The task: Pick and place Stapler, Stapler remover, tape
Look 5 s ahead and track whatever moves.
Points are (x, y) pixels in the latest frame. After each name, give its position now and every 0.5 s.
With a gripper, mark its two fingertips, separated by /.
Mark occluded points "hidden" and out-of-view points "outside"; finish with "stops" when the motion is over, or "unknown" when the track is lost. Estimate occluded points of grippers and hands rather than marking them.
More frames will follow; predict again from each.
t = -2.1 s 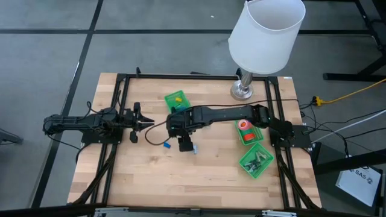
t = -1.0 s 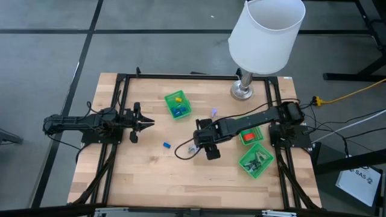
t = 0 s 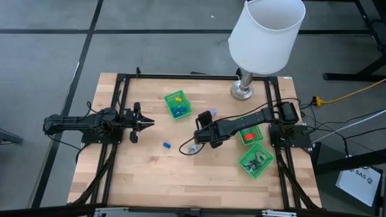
robot's right gripper: (208, 129)/(205, 122) (209, 127)/(206, 122) (207, 125)/(206, 123) (204, 126)/(204, 126) (198, 138)/(198, 138) (206, 151)/(206, 150) (231, 146)/(231, 146) (249, 155)/(249, 155) (255, 156)/(255, 156) (251, 156)/(254, 153) (239, 155)/(242, 151)

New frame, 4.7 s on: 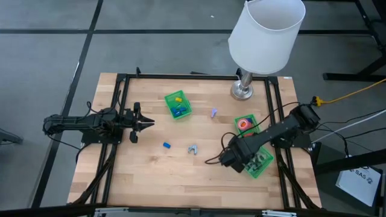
robot's right gripper: (248, 157)/(251, 153) (231, 154)/(233, 150) (213, 155)/(211, 151) (204, 153)/(201, 149) (199, 153)/(196, 149) (198, 153)/(195, 150) (198, 150)/(198, 149) (196, 151)/(196, 151) (204, 151)/(204, 151) (222, 149)/(222, 149) (242, 152)/(242, 152)

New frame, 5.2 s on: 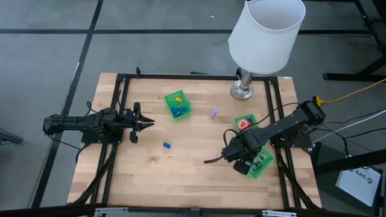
robot's right gripper: (249, 157)/(249, 157) (251, 163)/(251, 163) (250, 163)/(252, 160) (245, 167)/(249, 162) (233, 170)/(236, 165) (220, 164)/(219, 158) (216, 132)/(214, 126) (219, 118)/(217, 112) (217, 115)/(215, 111) (212, 121)/(210, 116) (212, 120)/(208, 116)

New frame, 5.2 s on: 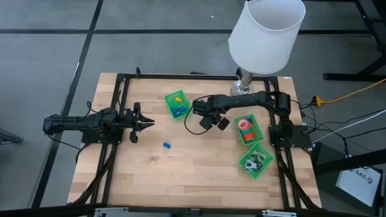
robot's right gripper: (212, 120)/(208, 117) (213, 119)/(210, 116) (216, 117)/(211, 114) (215, 115)/(213, 115) (212, 118)/(211, 117) (215, 129)/(214, 128) (229, 145)/(229, 143) (245, 158)/(246, 156) (254, 161)/(255, 159) (252, 162)/(255, 158) (226, 160)/(228, 154)

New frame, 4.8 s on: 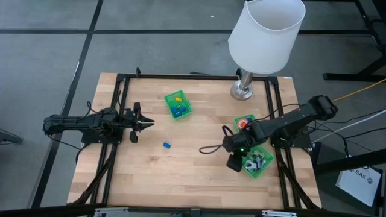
small blue stapler: (167, 145) (167, 145) (167, 145) (167, 145) (167, 145) (167, 145) (167, 145) (166, 146) (162, 145) (168, 129) (173, 110)
robot's right gripper: (232, 164)/(234, 159) (215, 147)/(218, 142) (189, 140)/(192, 135) (173, 144)/(176, 138) (162, 146)/(164, 140) (165, 146)/(167, 140) (165, 148)/(168, 142) (166, 146)/(167, 144) (162, 147)/(163, 144) (168, 133)/(168, 130) (173, 109)/(174, 106)

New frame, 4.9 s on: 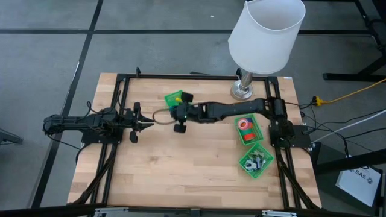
small blue stapler: (173, 110) hidden hidden hidden hidden hidden hidden (180, 102) stops
robot's right gripper: (172, 113)/(173, 110) (176, 102)/(177, 99) (173, 107)/(174, 103) (176, 101)/(177, 94) (178, 119)/(179, 109) (212, 133)/(212, 123) (229, 133)/(229, 123) (232, 132)/(232, 121) (237, 132)/(237, 121) (241, 132)/(241, 122) (243, 131)/(242, 120)

